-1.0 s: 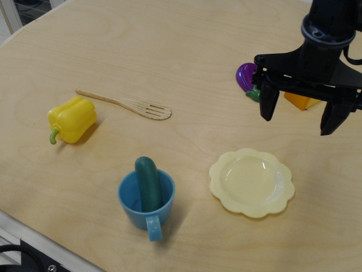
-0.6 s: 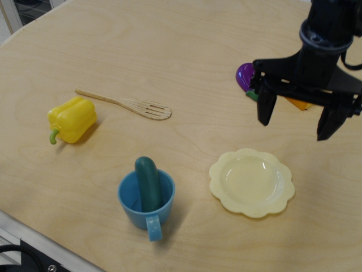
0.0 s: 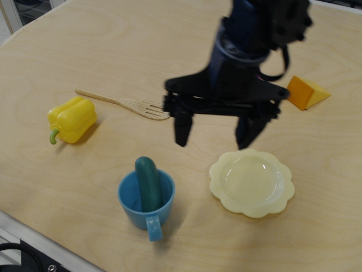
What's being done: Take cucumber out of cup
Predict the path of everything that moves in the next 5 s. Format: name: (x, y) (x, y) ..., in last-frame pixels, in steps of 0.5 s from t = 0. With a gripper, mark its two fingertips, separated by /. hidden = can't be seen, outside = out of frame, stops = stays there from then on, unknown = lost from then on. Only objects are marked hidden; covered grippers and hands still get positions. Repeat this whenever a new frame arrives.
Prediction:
green toy cucumber: (149, 188) (149, 188) (149, 188) (149, 188) (149, 188) (151, 180) (156, 158) (183, 106) (196, 87) (204, 93) (210, 96)
black robot gripper: (182, 146)/(242, 148) (122, 165)/(183, 153) (121, 180)/(176, 164) (125, 187)/(174, 171) (134, 184)/(173, 172) (136, 171)/(165, 162) (140, 148)/(168, 139) (168, 98)/(193, 88) (185, 82)/(204, 72) (189, 89)/(206, 78) (186, 96)/(208, 84)

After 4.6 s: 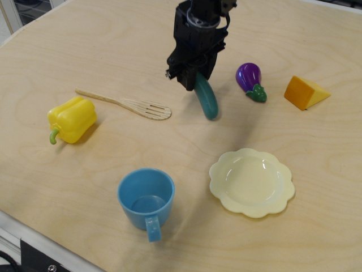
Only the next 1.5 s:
green toy cucumber: (205, 95) (211, 97) (215, 98) (215, 97)
black robot gripper: (189, 90)/(207, 79) (186, 98)/(208, 85) (179, 96)/(207, 81) (171, 82)/(203, 67)

